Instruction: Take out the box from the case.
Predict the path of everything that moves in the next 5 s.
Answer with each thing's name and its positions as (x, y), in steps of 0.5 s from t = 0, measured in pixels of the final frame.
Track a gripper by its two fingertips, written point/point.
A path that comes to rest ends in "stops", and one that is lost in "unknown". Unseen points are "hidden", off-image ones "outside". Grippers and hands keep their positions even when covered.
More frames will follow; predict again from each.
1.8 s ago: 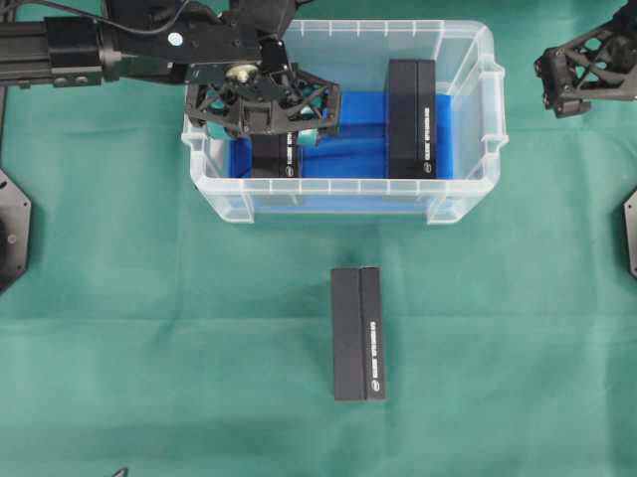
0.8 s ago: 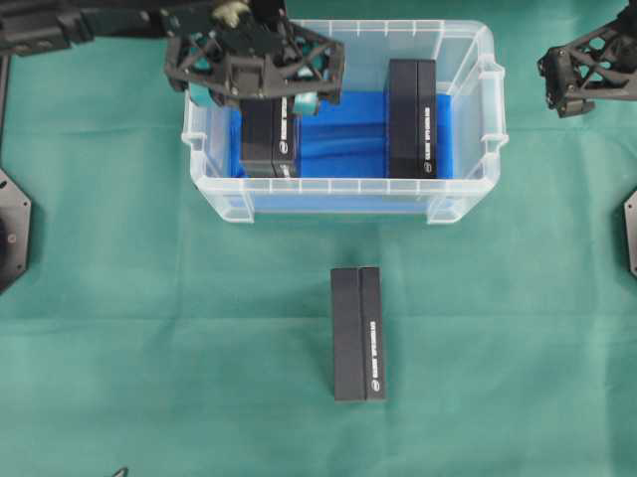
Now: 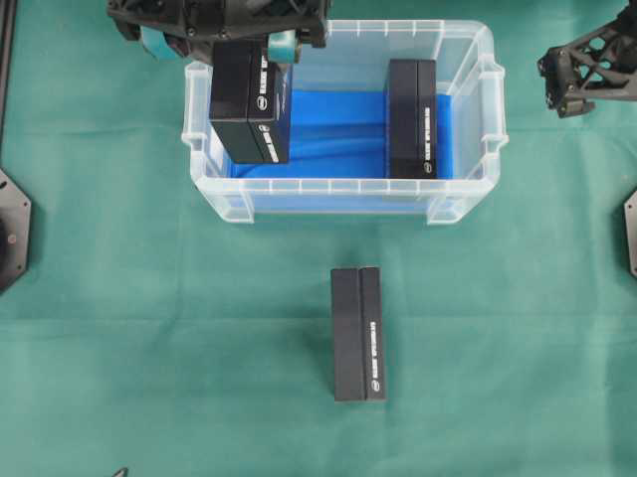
black box: (255, 75) (254, 75) (252, 76) (252, 77) (252, 79) (243, 155) (229, 247) (220, 291) (220, 296) (222, 306) (224, 315)
robot's left gripper: (222, 44)/(278, 47) (221, 45)/(277, 47) (221, 45)/(276, 48) (221, 46)/(277, 49) (221, 48)/(277, 51) (215, 117)/(272, 122) (198, 240)/(257, 244) (189, 275)/(248, 279) (185, 281)/(241, 286) (179, 304)/(228, 307) (200, 312)/(244, 315)

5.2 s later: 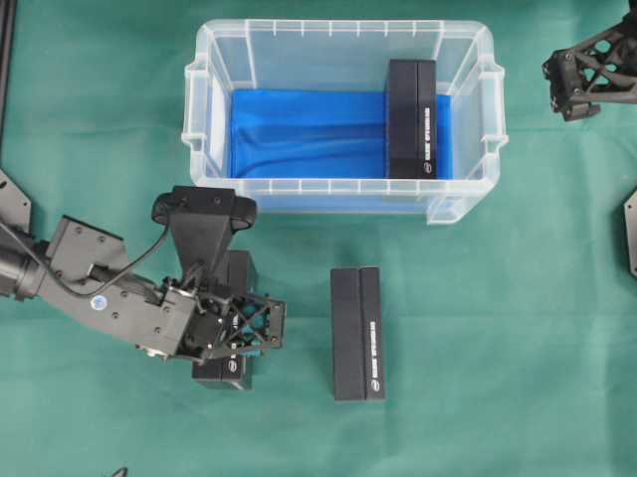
black box: (225, 319) (233, 321) (234, 331) stops
robot's left gripper: (203, 312)/(247, 316) (210, 319)/(253, 323) (198, 326)/(266, 330) (199, 324)/(269, 327) (182, 313)/(262, 315) (178, 309)/(261, 312) (95, 295)/(178, 300) (49, 284)/(130, 291) (42, 207)/(124, 210) (29, 116)/(110, 119) (25, 103)/(106, 107)

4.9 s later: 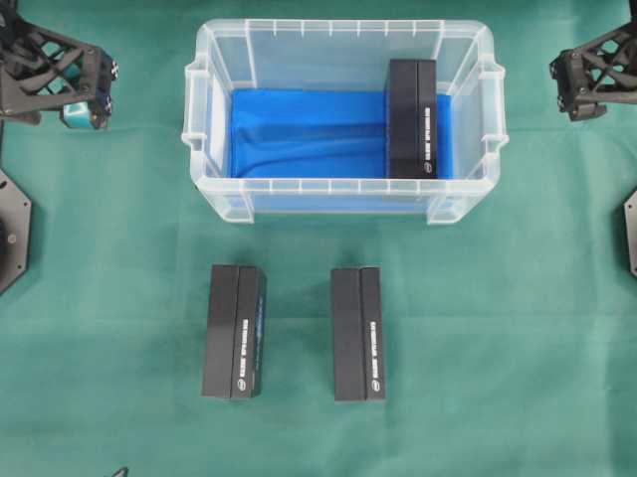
robot's right gripper: (563, 94)/(635, 93) (564, 94)/(635, 93) (549, 91)/(622, 92) (462, 89)/(535, 88) (388, 92)/(461, 92) (384, 91)/(457, 91) (385, 88)/(458, 89) (388, 92)/(460, 93) (386, 99)/(456, 100) (380, 108)/(448, 108) (379, 118)/(446, 119)

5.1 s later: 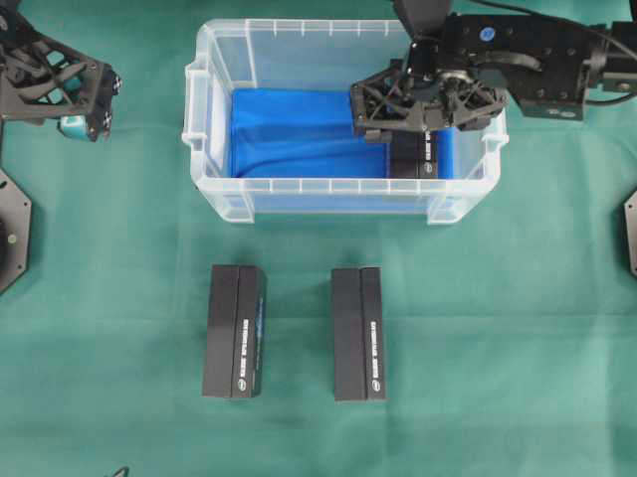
black box: (411, 121) (411, 121) (415, 120) (415, 120) (419, 116) (425, 109) (434, 97) (444, 82) (450, 74) (450, 73) (451, 82)
robot's right gripper: (379, 121)/(445, 122) (376, 121)/(441, 124) (384, 118)/(433, 123) (385, 119)/(432, 123) (389, 119)/(437, 124) (400, 99)/(453, 105) (409, 80)/(466, 85) (420, 58)/(481, 64) (426, 47)/(488, 53) stops

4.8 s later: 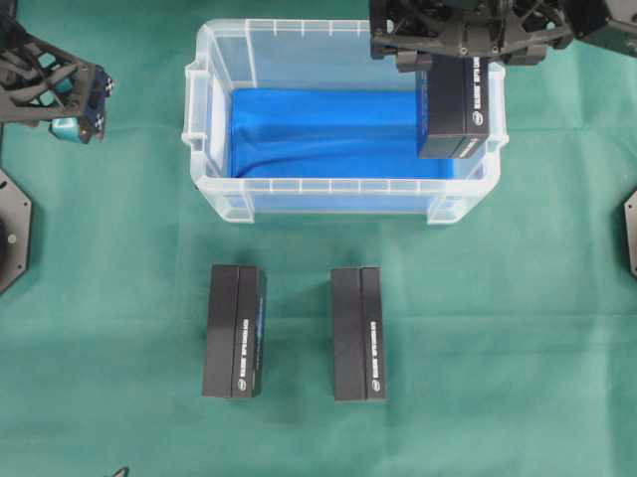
black box: (451, 72) (451, 101) (453, 147) (464, 245) (468, 282) (461, 292) (453, 302) (447, 314) (445, 324) stops
robot's right gripper: (426, 45)/(489, 51) (424, 52)/(487, 57) (420, 133)/(484, 135) (436, 243)/(503, 245) (447, 262)/(515, 265) (433, 272)/(494, 276) (430, 290)/(485, 294) (429, 307)/(480, 312) (424, 313)/(474, 318) (424, 316)/(475, 321) (421, 318)/(481, 324)

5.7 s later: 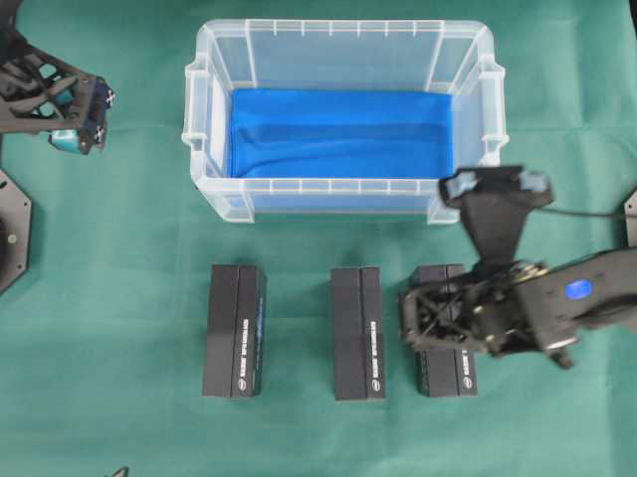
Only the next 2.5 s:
robot's left gripper: (26, 112)/(104, 127) (24, 113)/(101, 128) (24, 114)/(101, 130) (28, 114)/(102, 128) (24, 93)/(80, 119) (34, 94)/(85, 128)
robot's right gripper: (427, 307)/(501, 314) (457, 243)/(539, 251) (468, 138)/(550, 139) (543, 111)/(624, 102) outside outside

